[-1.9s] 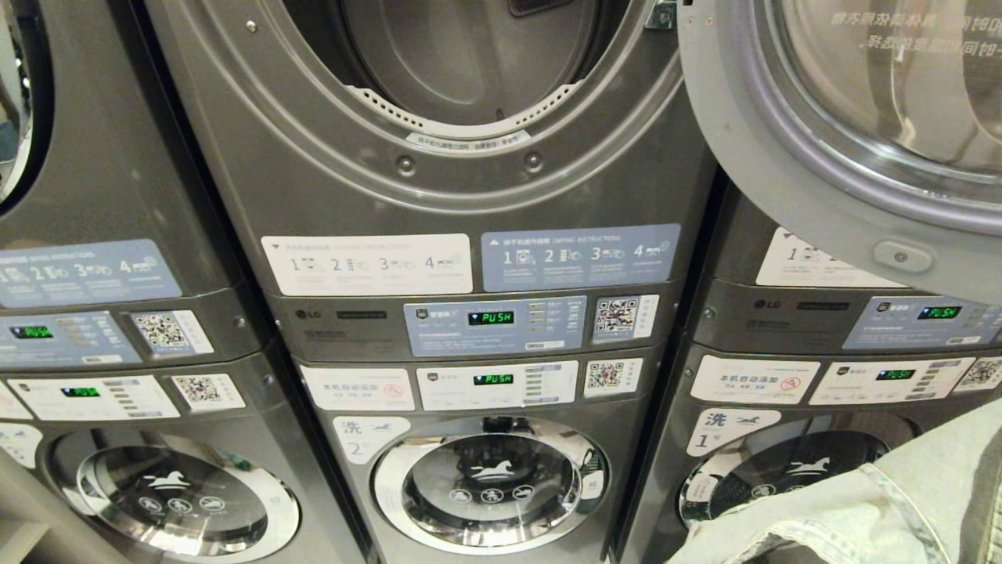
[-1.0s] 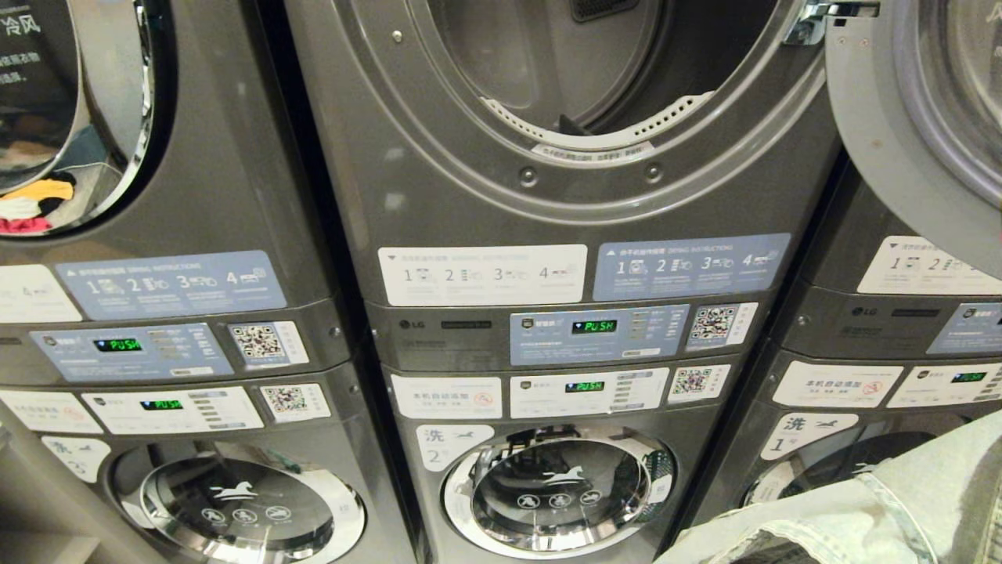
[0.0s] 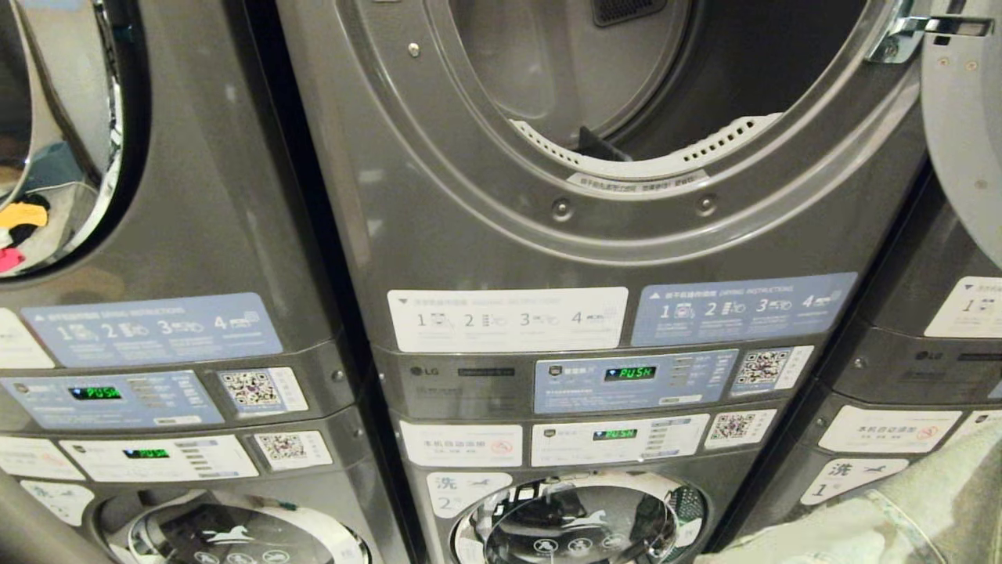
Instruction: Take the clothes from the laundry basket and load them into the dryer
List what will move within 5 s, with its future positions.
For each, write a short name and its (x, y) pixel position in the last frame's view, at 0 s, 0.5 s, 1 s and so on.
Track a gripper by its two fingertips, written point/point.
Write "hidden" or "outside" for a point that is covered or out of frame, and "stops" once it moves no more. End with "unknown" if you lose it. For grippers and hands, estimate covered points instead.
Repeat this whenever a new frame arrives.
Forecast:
grey denim shorts: (908, 514) (912, 517) (916, 520) (921, 522) (918, 515) (904, 493) (890, 471) (863, 385) (783, 251) (778, 127) (705, 149)
round dryer door: (968, 113) (976, 115) (985, 117) (962, 132) (949, 141) stops

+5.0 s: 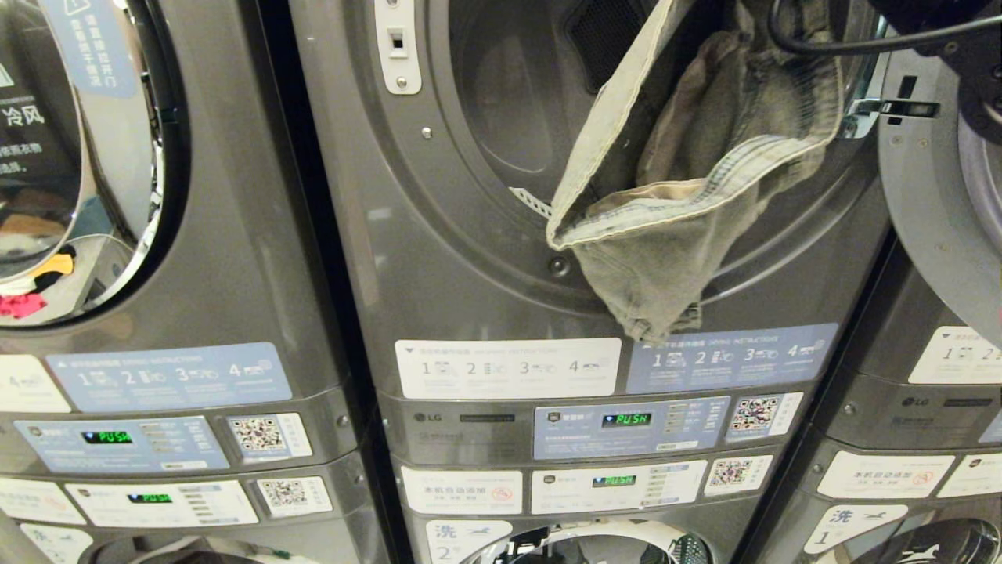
grey denim shorts: (705, 149) (679, 164) (682, 173) (686, 178) (696, 195) (701, 202) (695, 216) (688, 227) (681, 227) (673, 230) (667, 242)
round dryer door: (947, 144) (947, 144) (956, 150) (963, 154) (986, 170) (998, 180) stops
right gripper: outside outside outside outside outside outside (695, 13)/(708, 8) (691, 28)/(703, 22) (673, 14)/(686, 9) (660, 5)/(673, 0) (651, 49)/(679, 42)

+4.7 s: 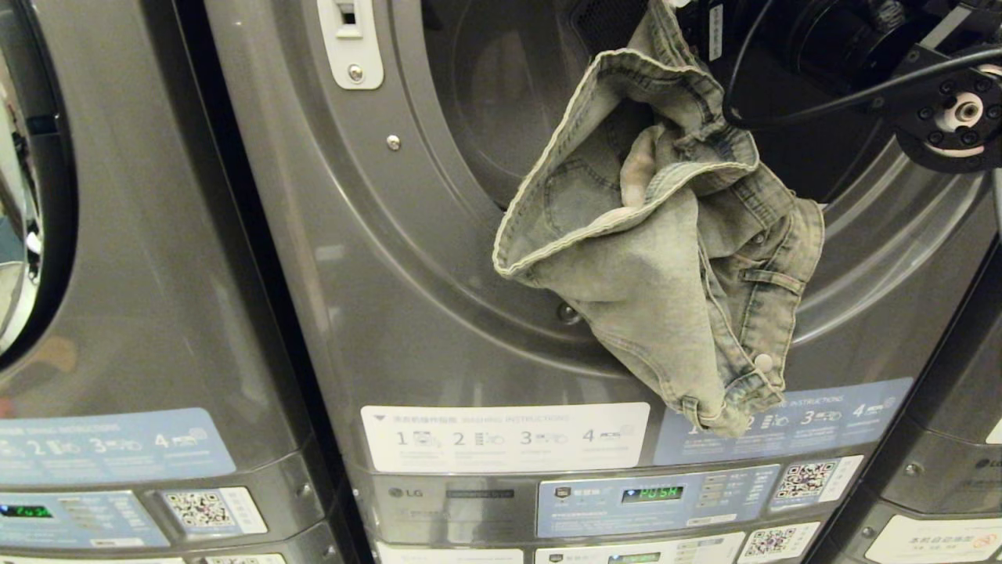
grey denim shorts: (670, 232) (665, 248) (661, 263) (659, 265) (658, 266) (658, 266) (658, 266) (658, 266) (658, 266) (652, 243) (646, 219)
right gripper: (658, 5)/(670, 0) (648, 71)/(684, 63) (639, 138)/(698, 125) (657, 98)/(720, 81) (675, 58)/(742, 38) (620, 88)/(708, 53) (673, 193)/(766, 136) (653, 245)/(738, 181) (603, 296)/(678, 222) (617, 229)/(670, 179) (631, 162)/(663, 135)

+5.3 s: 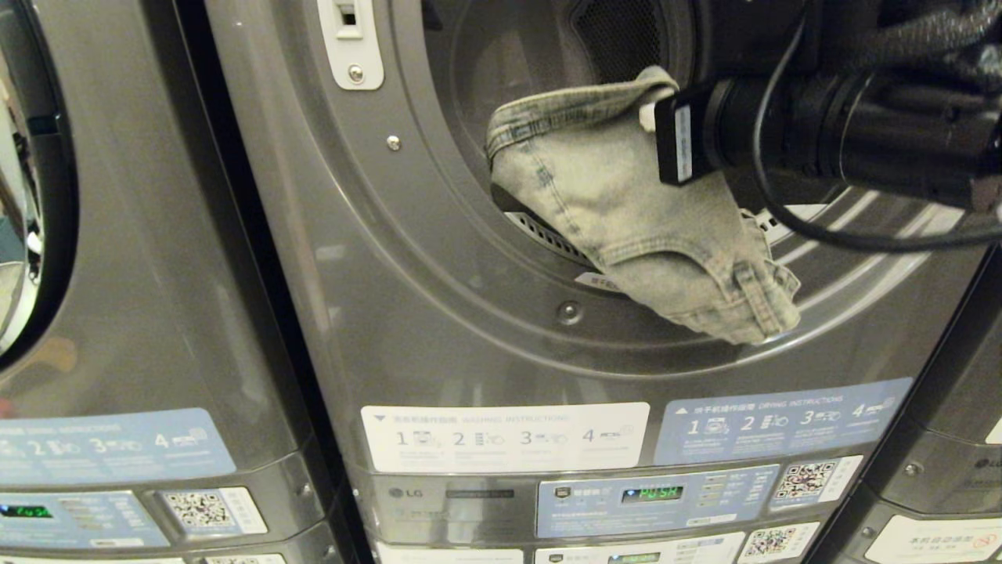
grey denim shorts: (642, 204) (631, 162) (629, 160) (627, 177) (624, 193) stops
right gripper: (640, 117)/(658, 107) (629, 91)/(644, 83) (632, 103)/(648, 94) (638, 139)/(683, 121) (640, 141)/(705, 119) (525, 82)/(589, 63) (466, 91)/(526, 70) (556, 124)/(614, 102) (650, 144)/(705, 122) (793, 179)/(843, 156) outside

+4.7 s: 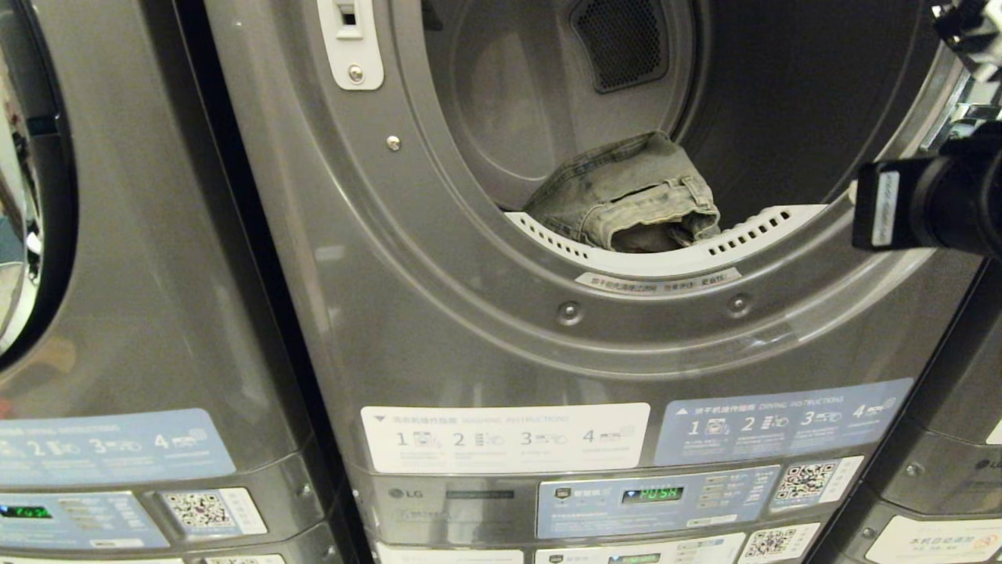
grey denim shorts: (623, 194) (623, 194) (623, 194) (623, 194) (623, 194) (623, 194) (623, 194) (619, 189) (608, 176) (598, 168) (590, 160)
round dryer door: hidden (997, 180) (997, 180) (997, 180) (997, 180) (997, 180) (997, 180) (984, 172) (947, 151) (920, 143) (899, 135)

